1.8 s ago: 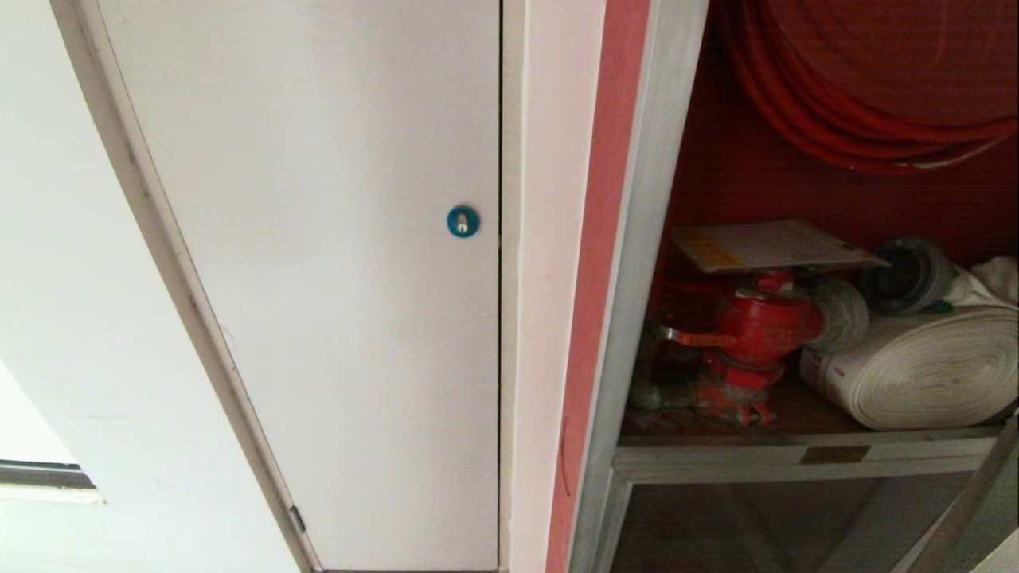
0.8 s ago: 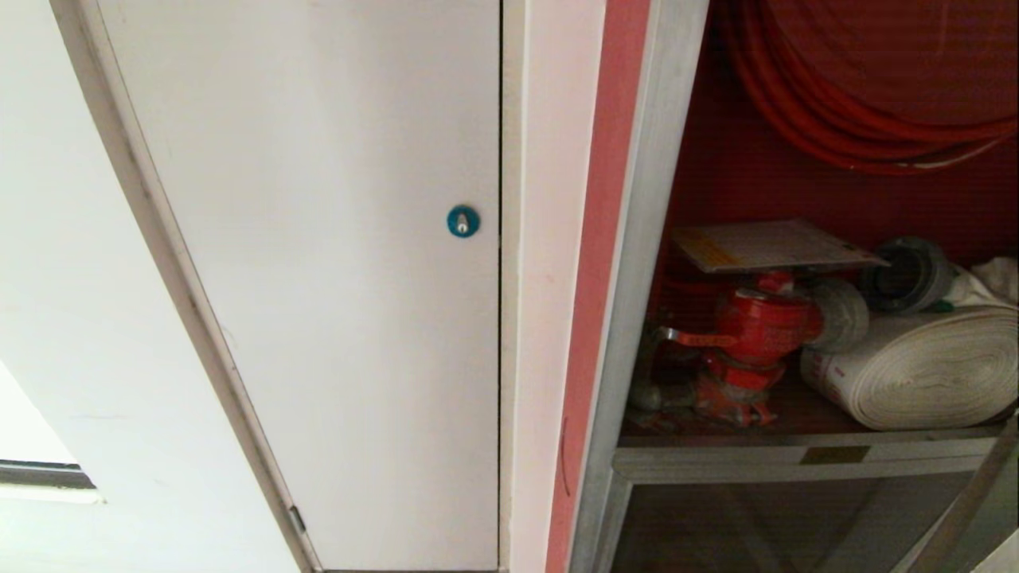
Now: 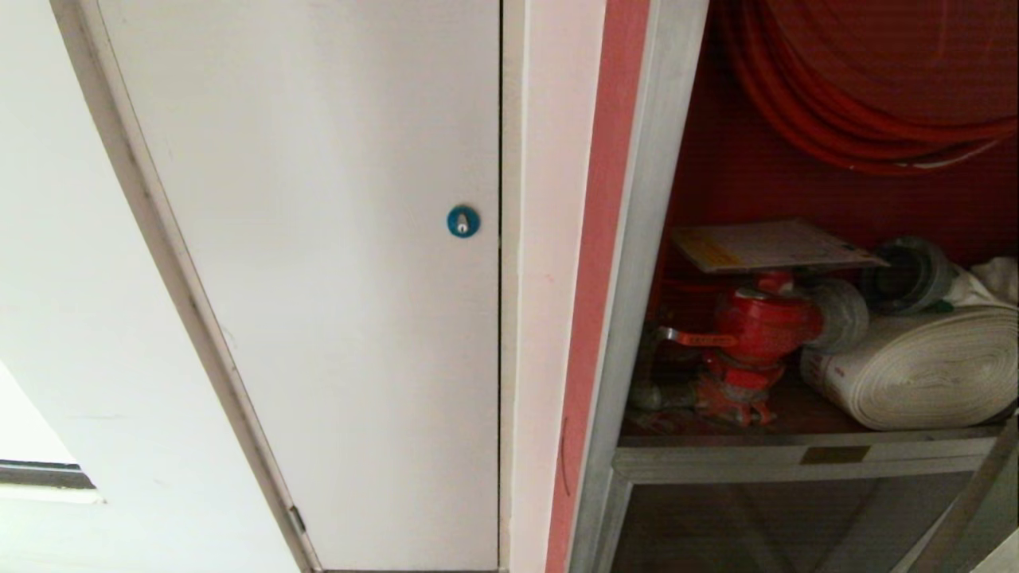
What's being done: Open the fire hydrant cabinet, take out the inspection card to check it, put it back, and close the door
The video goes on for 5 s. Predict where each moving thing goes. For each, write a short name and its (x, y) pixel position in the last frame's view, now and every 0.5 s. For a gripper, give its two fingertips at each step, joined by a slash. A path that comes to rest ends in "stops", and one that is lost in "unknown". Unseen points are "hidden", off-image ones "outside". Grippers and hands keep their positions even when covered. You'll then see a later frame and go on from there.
metal-framed glass cabinet door: (978, 512) (978, 512) (978, 512) (976, 508) (937, 349) (875, 217) (828, 189) (818, 182) stops
laminated inspection card: (775, 245) (775, 245) (775, 245) (774, 242) (730, 220) (699, 203) (676, 190) stops

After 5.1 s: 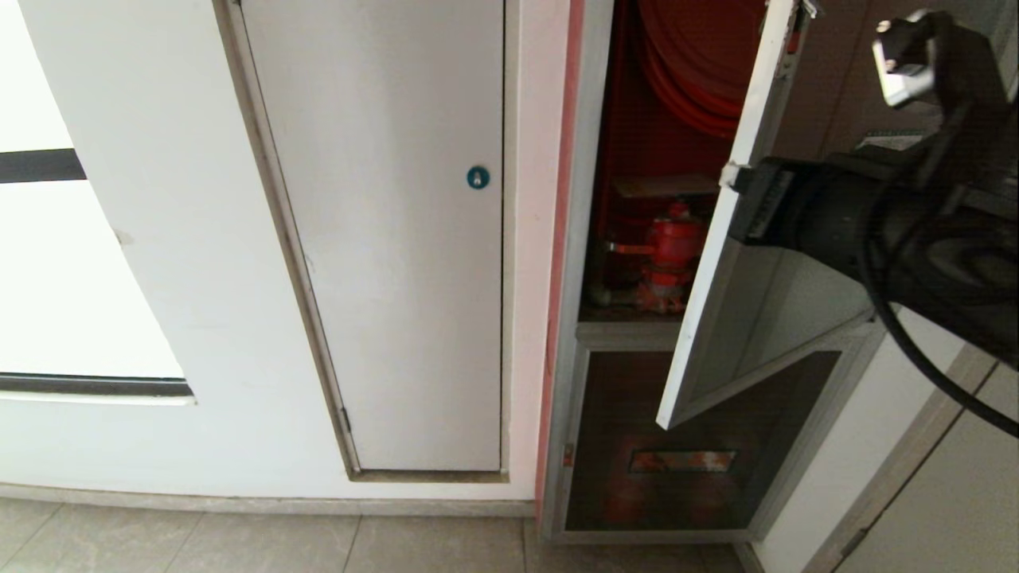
metal-framed glass cabinet door: (818, 181) (818, 181) (818, 181) (822, 183) (827, 185) (848, 195) (894, 234) (941, 289) (959, 293) (960, 278) (961, 263)
black robot gripper: (726, 169)/(723, 180) (701, 141)/(707, 147) (701, 132)/(708, 138) (714, 126)/(722, 132) (729, 121)/(737, 127) (763, 113)/(772, 120) (871, 102)/(882, 111) (987, 96)/(998, 105) outside outside outside

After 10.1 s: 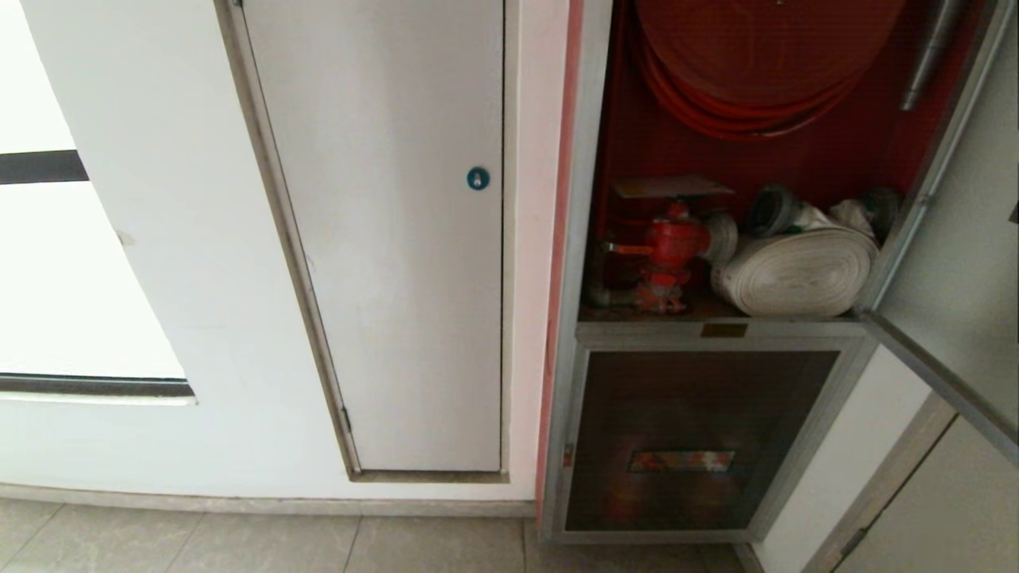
metal-framed glass cabinet door: (963, 244) (963, 244) (963, 244) (963, 244) (963, 244) (963, 244) (963, 244) (963, 244) (968, 261) (986, 322) (1005, 375)
laminated inspection card: (670, 186) (670, 186) (670, 186) (670, 186) (670, 186) (670, 186) (670, 186) (670, 187) (677, 191) (701, 203) (736, 222)

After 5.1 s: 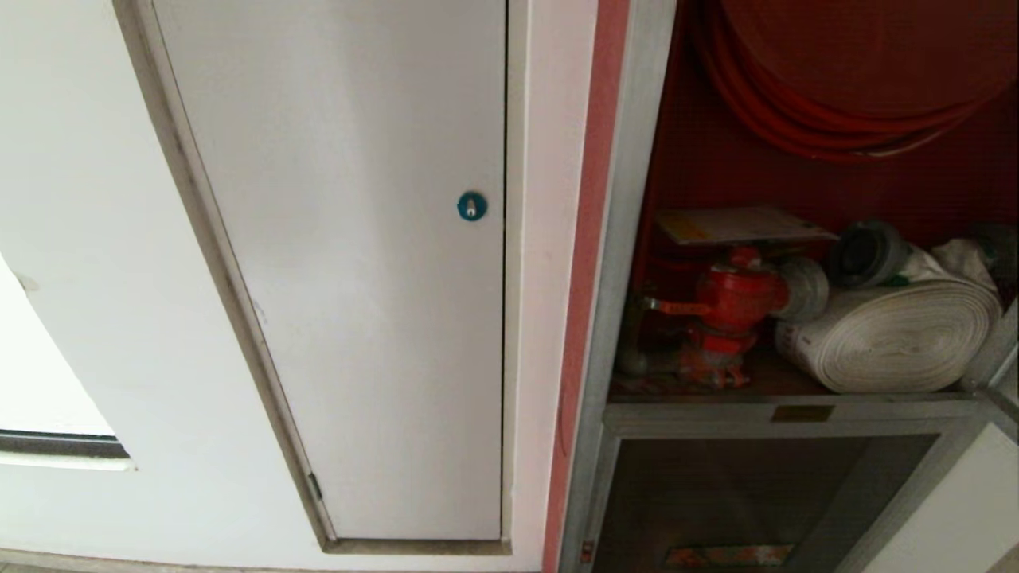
laminated inspection card: (740, 224) (790, 249) (820, 265) stops
black robot gripper: outside outside outside outside outside outside outside (839, 320)/(840, 334) (833, 270)/(837, 334) (816, 241)/(825, 331) (786, 236)/(801, 325)

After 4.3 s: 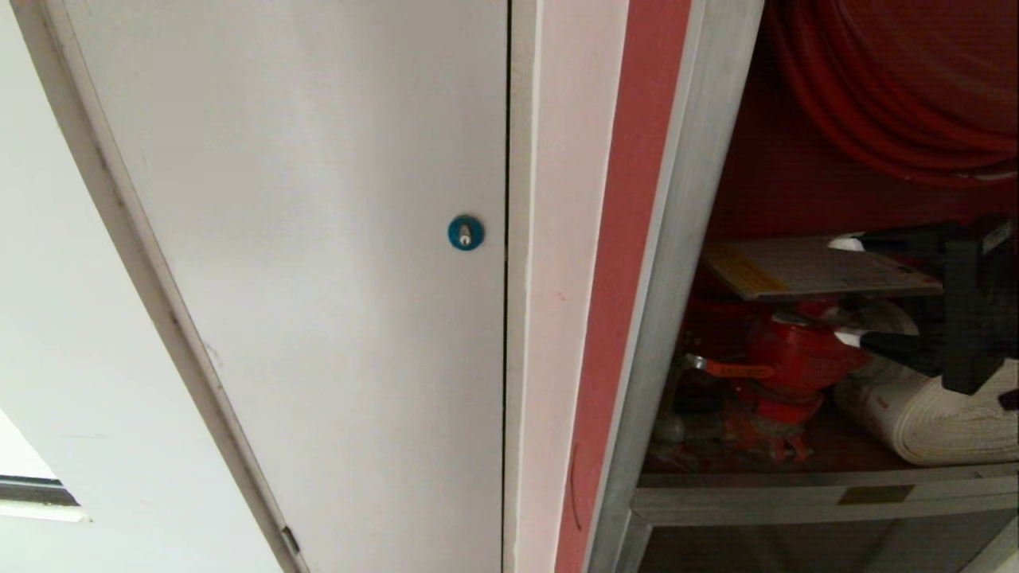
laminated inspection card: (818, 266) (818, 266) (818, 266) (817, 265) (813, 263) (841, 265) (941, 257) (979, 302) (965, 352) (801, 303) (681, 298)
black robot gripper: (830, 244)/(836, 334) (800, 238)/(812, 328) (770, 233)/(788, 322) (748, 235)/(768, 312) (757, 264)/(764, 288) (788, 273)/(791, 283) outside outside outside (726, 428)/(734, 431) (696, 441)/(704, 443)

